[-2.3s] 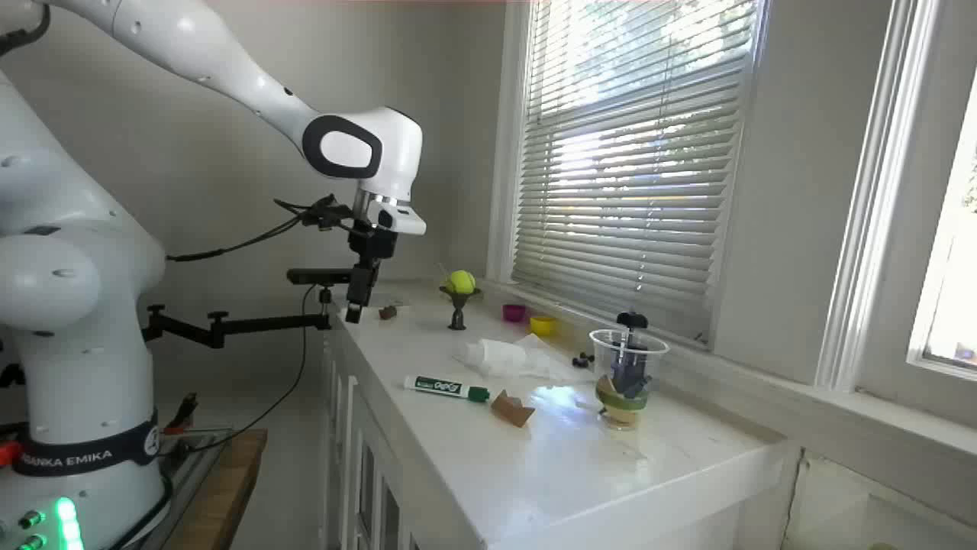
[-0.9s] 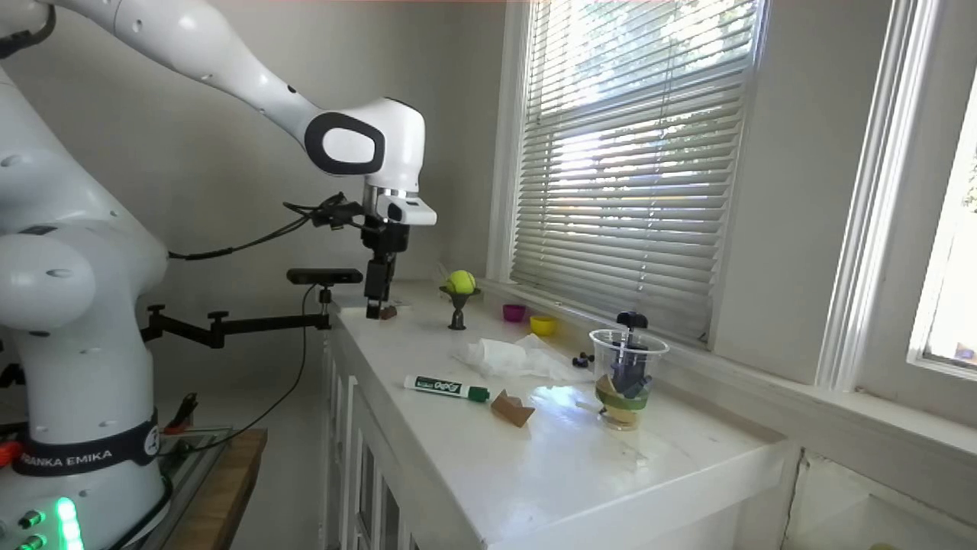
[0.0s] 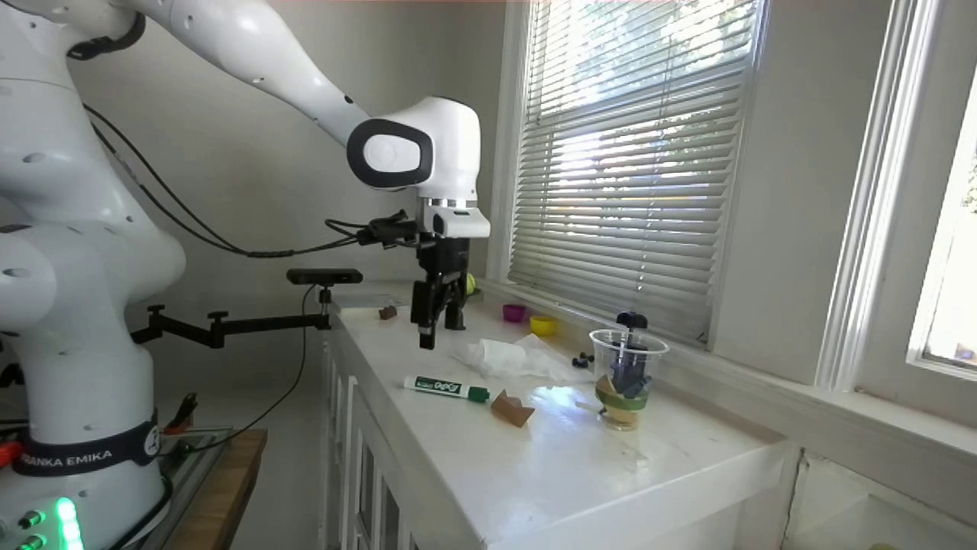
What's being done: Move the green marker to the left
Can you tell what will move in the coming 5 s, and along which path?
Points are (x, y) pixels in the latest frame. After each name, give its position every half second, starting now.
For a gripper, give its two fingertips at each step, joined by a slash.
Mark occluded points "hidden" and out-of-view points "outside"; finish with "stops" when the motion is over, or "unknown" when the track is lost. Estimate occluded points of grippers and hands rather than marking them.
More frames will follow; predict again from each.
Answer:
green marker: (447, 388) (447, 388) (447, 388) (447, 388) (447, 388) (447, 388) (450, 383) (462, 349) (481, 273) (482, 252) (482, 252)
gripper: (428, 348)/(451, 330) (453, 350)/(480, 335) (467, 364)/(487, 344) (454, 382)/(472, 359) (433, 397)/(458, 372) (439, 402)/(455, 384) (450, 396)/(455, 391) (466, 358)/(470, 353) (487, 278)/(488, 274) (490, 254)/(489, 251) (491, 252)/(490, 249)

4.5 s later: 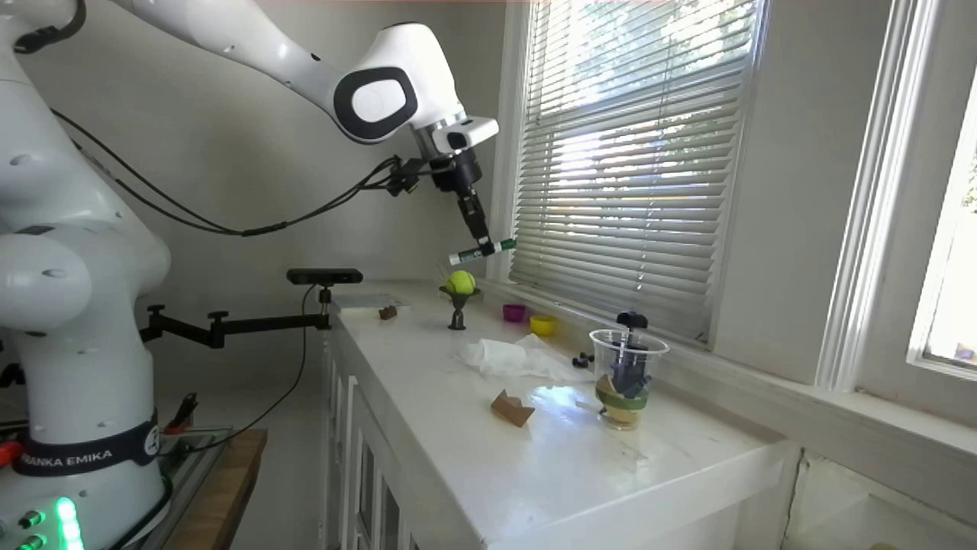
green marker: (482, 252) (482, 252) (488, 215) (493, 177) (472, 173) (477, 189) (464, 206) (463, 218) (469, 226) (464, 239) (450, 257)
gripper: (490, 254)/(489, 251) (490, 253)/(489, 250) (505, 213)/(502, 211) (502, 176)/(496, 175) (479, 170)/(472, 169) (486, 191)/(479, 190) (472, 211)/(465, 210) (470, 224)/(463, 222) (474, 226)/(468, 224) (474, 246)/(467, 245) (455, 262)/(448, 261)

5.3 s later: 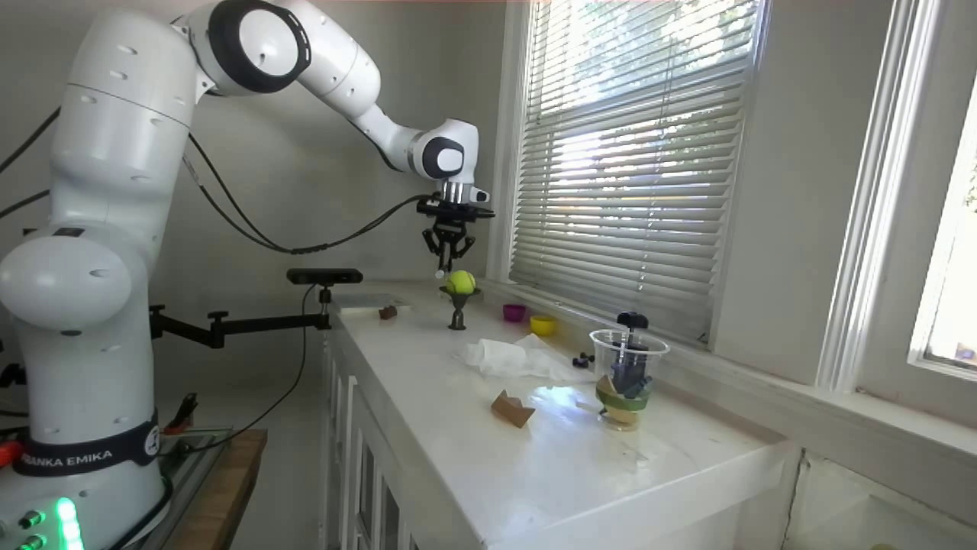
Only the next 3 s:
green marker: (444, 266) (445, 270) (449, 286) (452, 297) (455, 309) stops
gripper: (450, 271)/(443, 269) (450, 274)/(443, 273) (452, 290)/(445, 289) (454, 301)/(447, 300) (466, 302)/(451, 300) (473, 272)/(443, 267) (478, 271)/(450, 262)

